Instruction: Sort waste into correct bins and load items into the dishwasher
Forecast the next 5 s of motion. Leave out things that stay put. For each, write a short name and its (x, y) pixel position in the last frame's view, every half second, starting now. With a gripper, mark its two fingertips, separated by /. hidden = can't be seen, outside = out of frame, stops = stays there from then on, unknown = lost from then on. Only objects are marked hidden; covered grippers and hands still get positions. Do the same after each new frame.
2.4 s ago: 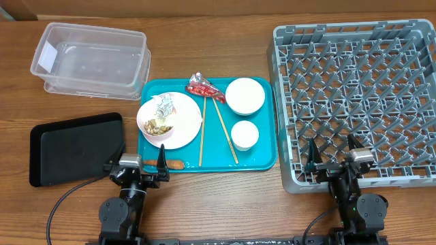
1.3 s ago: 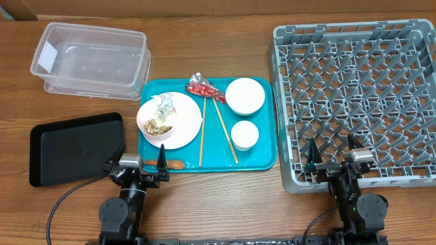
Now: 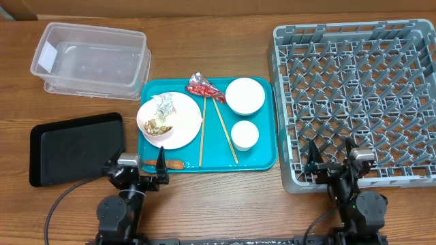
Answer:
crumpled foil ball: (163, 105) (163, 105) (163, 105) (163, 105) hidden hidden hidden hidden (125, 72) stops
robot's left gripper: (126, 146)/(162, 147) (118, 138)/(156, 139) (115, 143)/(155, 144) (128, 103)/(164, 102) (144, 104)/(174, 101) (164, 102)/(176, 102) (166, 96)/(166, 96) (124, 36)/(124, 36) (117, 47)/(135, 42) (189, 60)/(213, 57) (192, 90)/(214, 75)
robot's right gripper: (311, 141)/(346, 139) (324, 130)/(363, 129) (323, 125)/(363, 128) (323, 129)/(363, 131) (322, 129)/(362, 131) (321, 130)/(360, 133) (323, 130)/(363, 133) (324, 130)/(364, 133) stops

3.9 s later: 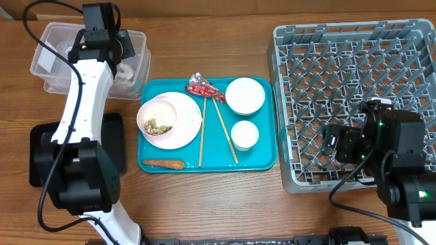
red snack wrapper: (204, 88) (204, 88) (204, 88) (204, 88) (205, 93) (191, 77) (143, 67) (108, 72) (104, 74) stops
robot's left gripper: (109, 47)/(125, 43) (182, 53)/(207, 52) (191, 86)/(214, 72) (195, 96)/(212, 81) (203, 91)/(203, 91) (197, 77)/(197, 77) (128, 49)/(128, 49) (121, 78)/(140, 65) (168, 107)/(194, 107) (175, 115)/(197, 117) (182, 110)/(202, 113)

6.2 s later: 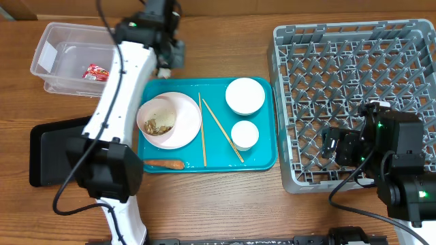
crumpled white napkin: (164, 71) hidden hidden (108, 69) stops
pink bowl: (157, 118) (157, 118) (157, 118) (157, 118) (157, 118) (157, 118) (155, 125) (140, 127) (120, 127) (109, 136) (104, 135)
rice and peanut scraps: (159, 123) (159, 123) (159, 123) (159, 123) (159, 123) (159, 123) (157, 129) (142, 131) (117, 131) (102, 148) (98, 153)
robot's left gripper: (168, 60)/(169, 60) (103, 48)/(113, 44) (121, 83)/(145, 74) (162, 108)/(182, 102) (170, 121)/(185, 117) (175, 121)/(183, 118) (176, 120)/(176, 120) (162, 121)/(163, 121) (131, 111)/(131, 110) (114, 124)/(114, 124) (96, 124)/(96, 123)

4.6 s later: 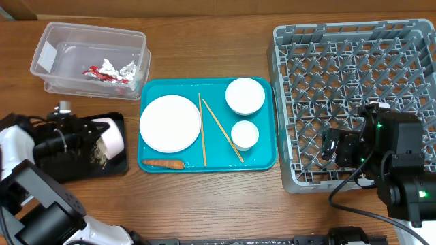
pink bowl: (108, 138) (103, 134) (99, 130) (95, 123) (94, 121) (95, 122) (123, 110) (142, 114) (161, 119) (176, 122) (176, 122)
white cup: (245, 135) (245, 135) (245, 135) (245, 135) (245, 135) (245, 135) (245, 135) (245, 135) (245, 135) (244, 131) (241, 107)
robot's left gripper: (109, 125)/(109, 125) (95, 123)/(95, 123) (90, 118)/(90, 118) (83, 112)/(82, 111) (81, 110)/(81, 110) (83, 111)/(83, 111) (128, 100)/(128, 100) (186, 114)/(186, 114) (180, 113)/(199, 113) (219, 99)/(239, 102) (233, 132)/(233, 132)

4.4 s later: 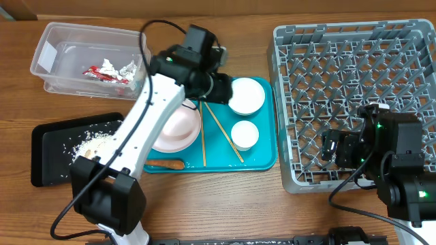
white cup: (245, 135) (242, 112) (239, 88) (242, 71) (268, 82) (277, 88) (279, 87) (295, 87) (376, 91) (429, 133) (420, 137)
robot's left gripper: (213, 94)/(233, 96) (228, 128)/(239, 130) (233, 101)/(233, 101) (228, 75)/(228, 75) (255, 86)/(255, 86) (263, 89)/(263, 89) (263, 89)/(264, 87) (214, 104)/(222, 100) (148, 99)/(157, 95) stops
robot's right gripper: (323, 136)/(364, 140) (323, 137)/(363, 141) (347, 127)/(390, 140) (280, 90)/(298, 82) (275, 97)/(279, 85) (277, 98)/(277, 87) (277, 97)/(277, 88) (283, 98)/(295, 99) (396, 95)/(418, 109) (431, 127)/outside (420, 123)/outside

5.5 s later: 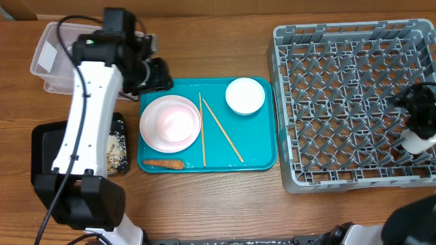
white bowl: (245, 96) (245, 96) (245, 96) (240, 104) (236, 108) (302, 64) (388, 31) hidden hidden (425, 79) (409, 81)
robot's left gripper: (157, 88)/(174, 85) (163, 96)/(182, 94) (159, 97)/(179, 95) (159, 96)/(179, 94) (159, 96)/(179, 94) (159, 96)/(179, 94) (159, 96)/(179, 94) (159, 96)/(179, 94) (158, 96)/(180, 94) (158, 96)/(180, 94) (153, 104)/(174, 102)
robot's right gripper: (388, 99)/(407, 119) (270, 82)/(296, 78) (244, 99)/(268, 92) (248, 107)/(264, 103) (256, 107)/(257, 107) (320, 52)/(320, 52) outside outside outside (404, 82)/(421, 84) (361, 67)/(395, 72)

